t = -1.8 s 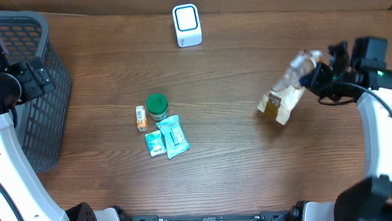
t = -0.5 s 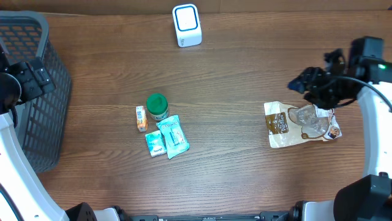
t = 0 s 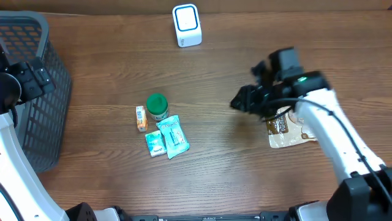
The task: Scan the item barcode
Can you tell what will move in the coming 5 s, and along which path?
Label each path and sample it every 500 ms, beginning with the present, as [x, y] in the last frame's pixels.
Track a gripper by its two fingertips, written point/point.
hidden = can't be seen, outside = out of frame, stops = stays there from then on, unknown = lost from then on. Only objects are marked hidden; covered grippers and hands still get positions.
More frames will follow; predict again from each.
teal wipes packet: [173, 136] [173, 136] [173, 136] [180, 134] [189, 132] [190, 132] [187, 132] [186, 131] [198, 122] [225, 111] [240, 108]
robot's right gripper: [231, 107]/[244, 109] [190, 134]/[199, 135] [174, 135]/[174, 135] [185, 141]/[185, 141] [198, 110]/[213, 109] [200, 120]/[220, 120] [199, 129]/[215, 129] [196, 136]/[197, 136] [202, 131]/[202, 131] [235, 123]/[235, 123] [255, 120]/[255, 120]

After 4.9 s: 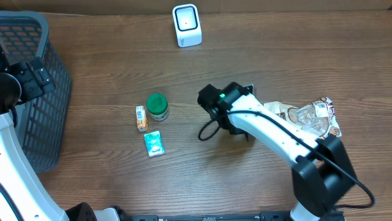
teal wipes packet: [240, 105] [239, 120] [238, 123] [238, 123] [238, 123] [237, 124] [229, 129] [224, 132] stops
robot's right gripper: [259, 122]/[259, 122] [234, 127]/[242, 125] [203, 118]/[220, 114] [250, 95]/[263, 97] [266, 121]/[266, 121] [258, 124]/[258, 124] [231, 117]/[231, 117] [221, 117]/[224, 116] [231, 114]/[231, 114] [221, 124]/[221, 124] [224, 128]/[224, 128]

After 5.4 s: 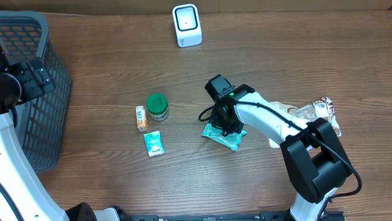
teal wipes packet: [224, 133] [220, 130] [216, 126] [216, 126] [216, 126] [209, 125] [208, 118] [209, 104] [208, 85] [207, 65] [201, 9]
robot's right gripper: [219, 126]/[224, 128] [202, 122]/[216, 122] [206, 113]/[222, 111] [231, 117]/[247, 119] [224, 129]/[238, 131] [214, 129]/[223, 131] [214, 126]/[216, 127] [224, 106]/[225, 106] [226, 117]/[227, 117] [222, 80]/[222, 79] [210, 16]/[211, 16]

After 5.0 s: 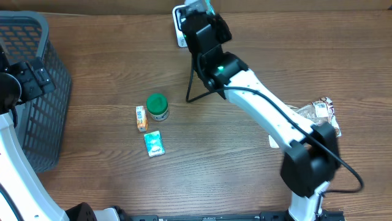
teal wipes packet: [201, 9] [190, 15] [190, 14] [190, 15] [199, 26] [232, 56] [287, 88] [294, 99] [293, 96] stops
robot's right gripper: [210, 16]/[211, 16] [203, 19]/[204, 18] [202, 16]/[202, 16] [200, 16]/[200, 16] [201, 9]/[201, 8] [252, 76]/[253, 76] [307, 97]/[307, 97] [306, 96]/[311, 100] [285, 88]/[297, 96] [204, 118]/[216, 117] [157, 148]/[165, 144]

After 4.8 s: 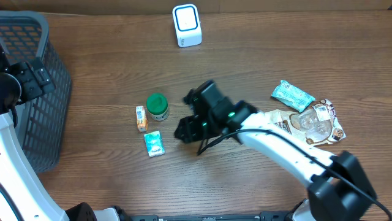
small teal tissue pack: [154, 144] [154, 144] [154, 144] hidden hidden hidden hidden hidden hidden [198, 110] [199, 110]
robot's right gripper: [175, 137]/[186, 134] [149, 150]/[151, 149] [139, 160]/[139, 160] [160, 150]/[160, 150] [162, 132]/[166, 131] [146, 142]/[153, 138] [150, 140]/[159, 136] [164, 134]/[174, 131] [192, 123]/[200, 113] [185, 99]/[185, 99] [185, 115]/[187, 115]

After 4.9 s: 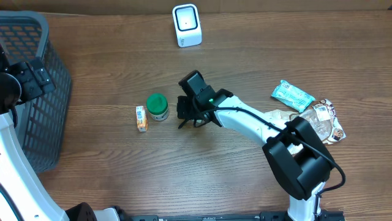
small teal tissue pack: [199, 110] [198, 109] [199, 109] [199, 109] [198, 106] [196, 104] [202, 93] [213, 75] [209, 79] [196, 89] [209, 10]
robot's right gripper: [182, 111]/[183, 111] [192, 122]/[196, 121] [207, 96]/[221, 96] [204, 112]/[216, 113] [204, 113]/[213, 114] [205, 115]/[205, 115] [217, 89]/[217, 89] [222, 86]/[222, 86] [221, 83]/[221, 83] [205, 112]/[205, 112] [221, 3]/[221, 3]

